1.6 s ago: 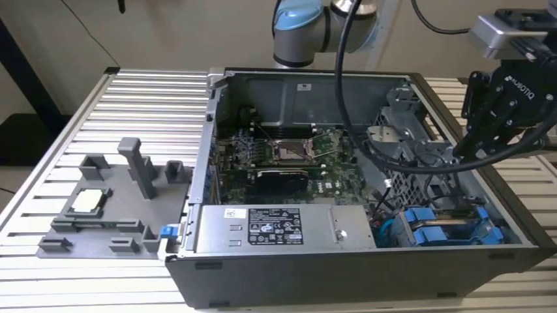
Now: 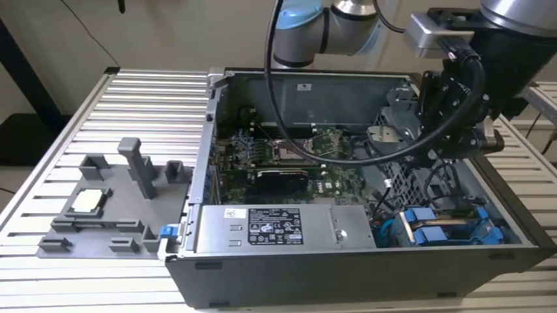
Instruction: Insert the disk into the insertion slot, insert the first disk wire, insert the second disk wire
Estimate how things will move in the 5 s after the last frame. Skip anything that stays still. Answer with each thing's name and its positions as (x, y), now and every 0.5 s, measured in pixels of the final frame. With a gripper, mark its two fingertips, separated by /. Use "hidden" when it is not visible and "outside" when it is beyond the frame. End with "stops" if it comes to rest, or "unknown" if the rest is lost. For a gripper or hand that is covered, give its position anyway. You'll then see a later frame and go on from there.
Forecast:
gripper: (418, 154)/(423, 164) (413, 152)/(418, 161) (412, 150)/(417, 159) (414, 152)/(420, 161) (409, 154)/(415, 162) (407, 154)/(412, 163) (407, 155)/(412, 164) (406, 158)/(412, 166) (405, 160)/(411, 168) stops

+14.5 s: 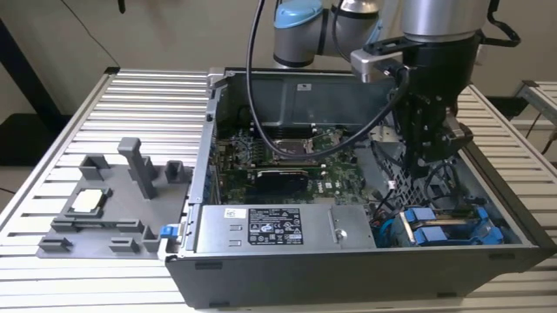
black disk cable: (392, 160) (393, 161) (394, 161) (395, 162) (399, 164) (406, 168) (411, 171) (415, 174) (421, 177) stops
gripper: (410, 166)/(420, 176) (411, 168)/(417, 175) (412, 169)/(415, 172) (413, 169)/(415, 172) (421, 172)/(423, 174) (428, 177)/(430, 179) (434, 184)/(437, 187) (440, 192)/(443, 195) (446, 200)/(449, 203) (449, 203)/(452, 206) (443, 196)/(446, 199)

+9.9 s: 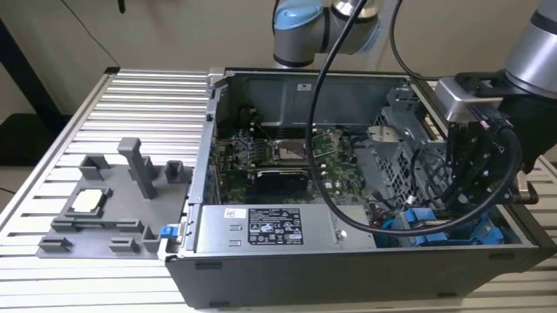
gripper: (450, 201)/(452, 204) (449, 201)/(451, 205) (450, 201)/(452, 205) (450, 202)/(452, 205) (448, 203)/(450, 207) (447, 203)/(449, 207) (446, 205)/(448, 209) (446, 201)/(451, 210) (448, 200)/(453, 209) (453, 194)/(458, 202) (462, 183)/(467, 192)

